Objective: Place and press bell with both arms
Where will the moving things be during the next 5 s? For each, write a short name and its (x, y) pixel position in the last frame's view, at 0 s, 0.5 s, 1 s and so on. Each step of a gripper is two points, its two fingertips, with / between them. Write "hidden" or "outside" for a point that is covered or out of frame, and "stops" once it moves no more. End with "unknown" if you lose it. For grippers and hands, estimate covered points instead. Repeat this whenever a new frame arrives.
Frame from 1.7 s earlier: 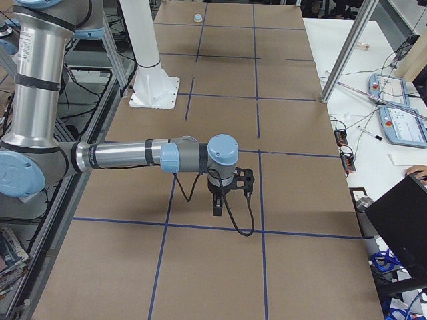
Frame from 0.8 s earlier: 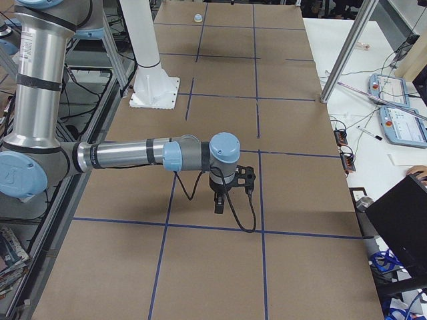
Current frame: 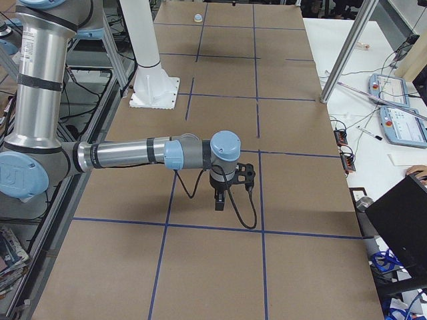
small blue and white bell: (198, 18) (198, 18) (198, 18) (198, 18) (198, 18) (198, 18) (198, 18) (198, 18) (199, 18) (202, 23) (211, 34)
robot's left gripper: (235, 2)/(233, 7) (234, 4)/(232, 9) (228, 8)/(225, 13) (216, 9)/(213, 14) (207, 12)/(204, 17) (204, 15)/(200, 20) (202, 17)/(198, 22) (201, 17)/(197, 22) (200, 18)/(197, 22) (202, 20)/(200, 23) (212, 25)/(210, 27)
robot's right gripper: (219, 185)/(219, 207) (218, 183)/(218, 204) (220, 178)/(222, 199) (216, 181)/(219, 201) (216, 179)/(219, 198) (217, 176)/(220, 195) stops

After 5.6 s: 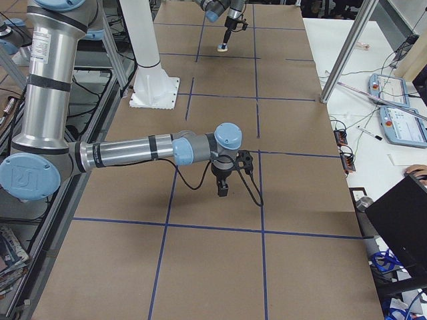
small blue and white bell: (222, 47) (229, 65) (237, 82) (241, 93) (242, 97) stops
robot's left gripper: (223, 48)/(222, 50) (232, 72)/(232, 75) (242, 84)/(242, 89) (239, 90)/(240, 96) (242, 89)/(244, 96) (246, 79)/(248, 86) (243, 59)/(244, 64) (238, 44)/(238, 49) (236, 40)/(236, 45) stops
robot's right gripper: (217, 174)/(220, 193) (217, 173)/(220, 193) (217, 173)/(220, 192) (217, 172)/(220, 192) (217, 172)/(220, 192) (225, 161)/(228, 180) (238, 116)/(238, 131) (238, 89)/(235, 101) (241, 87)/(238, 92) (242, 92)/(242, 92) (244, 94)/(244, 94)

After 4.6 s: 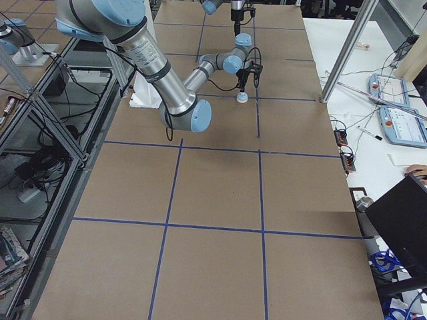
robot's left gripper: (236, 40)/(236, 45) (236, 40)/(236, 45) (236, 40)/(236, 44) (235, 40)/(235, 44) (234, 32)/(231, 38) (236, 16)/(232, 21) (239, 3)/(235, 8) outside/(232, 2) stops
robot's right gripper: (242, 92)/(242, 92) (244, 95)/(244, 95) (244, 92)/(244, 92) (246, 90)/(246, 90) (240, 111)/(240, 111) (239, 132)/(238, 142) (242, 164)/(244, 184) (234, 192)/(240, 214) (226, 195)/(231, 217) (221, 196)/(225, 219) (219, 196)/(224, 219)

